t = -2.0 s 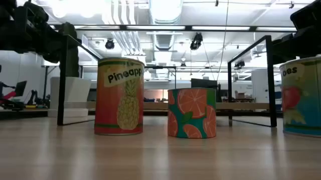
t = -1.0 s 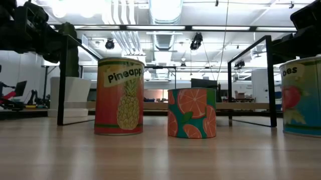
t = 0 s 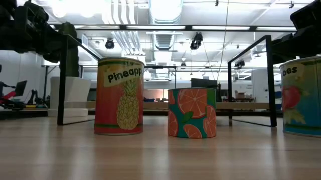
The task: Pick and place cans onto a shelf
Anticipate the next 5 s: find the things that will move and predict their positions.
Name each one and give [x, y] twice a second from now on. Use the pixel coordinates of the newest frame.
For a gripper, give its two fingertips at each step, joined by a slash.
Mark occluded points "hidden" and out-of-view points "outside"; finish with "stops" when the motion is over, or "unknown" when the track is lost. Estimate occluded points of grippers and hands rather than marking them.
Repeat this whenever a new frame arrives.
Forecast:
robot's left gripper: [81, 43]/[81, 43] [81, 43]/[81, 43] [81, 43]/[81, 43] [81, 43]/[81, 43] [81, 43]/[81, 43] [81, 43]/[81, 43] [74, 7]/[74, 7] outside stops
robot's right gripper: [272, 61]/[272, 61] [272, 61]/[272, 61] [272, 61]/[272, 61] [264, 39]/[264, 39] [262, 8]/[262, 9] outside outside outside outside [170, 15]/[170, 15] [207, 56]/[207, 56]

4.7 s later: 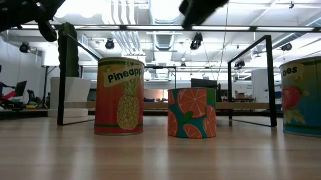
short grapefruit-print can: [192, 113] [192, 113] [192, 113] [192, 113] [198, 108] [187, 73] [145, 40] hidden hidden hidden hidden
robot's right gripper: [187, 29]/[187, 29] [203, 64]/[202, 65] [194, 60]/[183, 68] [202, 90]/[183, 92] [206, 112]/[188, 109] [214, 52]/[201, 63] [129, 34]/[134, 42] [114, 72]/[119, 76] [110, 77]/[117, 81] [129, 41]/[132, 48] [145, 82]/[145, 82]

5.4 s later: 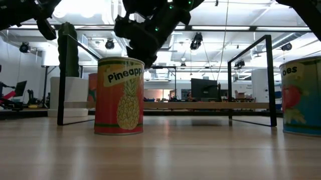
red pineapple can: [120, 96] [120, 96] [120, 96] [120, 96] [120, 96] [120, 96] [120, 96] [120, 96] [118, 96] [126, 87] [142, 73]
robot's right gripper: [122, 82]/[122, 82] [122, 55]/[122, 55] [121, 22]/[121, 22] [128, 41]/[128, 41] [126, 40]/[130, 48] [124, 35]/[132, 50] [111, 43]/[118, 52] [133, 63]/[136, 70] [127, 82]/[132, 85] [116, 46]/[123, 60] [142, 42]/[155, 47]

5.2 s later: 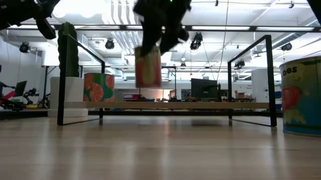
red pineapple can: [148, 67] [149, 80] [150, 84] stops
robot's right gripper: [146, 59]/[159, 61] [147, 70]/[158, 73] [150, 69]/[163, 72] [165, 51]/[171, 57] [153, 73]/[153, 73] [151, 66]/[151, 66] [172, 18]/[172, 18] outside [259, 20]/[259, 20] outside outside

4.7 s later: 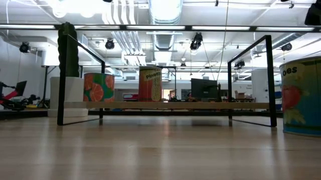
blue tomato can: [312, 96] [312, 96] [312, 96] [311, 96] [301, 97] [288, 97] [278, 97] stops
robot's right gripper: outside outside outside/[317, 57] outside/[317, 71] outside/[318, 71] [314, 59]/[303, 64] [285, 14]/[265, 22] [271, 22]/[257, 30] [291, 42]/[263, 56] [291, 65]/[263, 71] [293, 50]/[266, 64]

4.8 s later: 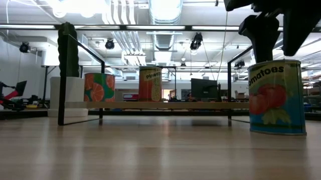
short grapefruit-print can: [99, 88] [100, 88] [100, 88] [100, 88] [100, 88] [92, 88] [88, 89] [84, 89] [77, 89] [70, 89] [70, 89]
red pineapple can: [150, 84] [151, 84] [151, 84] [151, 84] [151, 84] [146, 84] [143, 84] [140, 84] [134, 85] [129, 85] [129, 85]
blue tomato can: [276, 98] [276, 98] [276, 98] [276, 98] [276, 98] [276, 98] [276, 98] [268, 97] [258, 97] stops
wooden shelf with black metal frame: [167, 90] [168, 90] [168, 90] [168, 90] [168, 90] [160, 90] [156, 89] [151, 89] [142, 89] [134, 89] [134, 89]
robot's right gripper: [292, 56]/[265, 67] [289, 60]/[264, 69] [286, 62]/[262, 70] [287, 62]/[263, 71] [289, 67]/[263, 75] [266, 51]/[244, 63] [289, 38]/[267, 49] [289, 68]/[289, 68] [252, 63]/[252, 63] [245, 41]/[245, 41] [259, 42]/[259, 42]

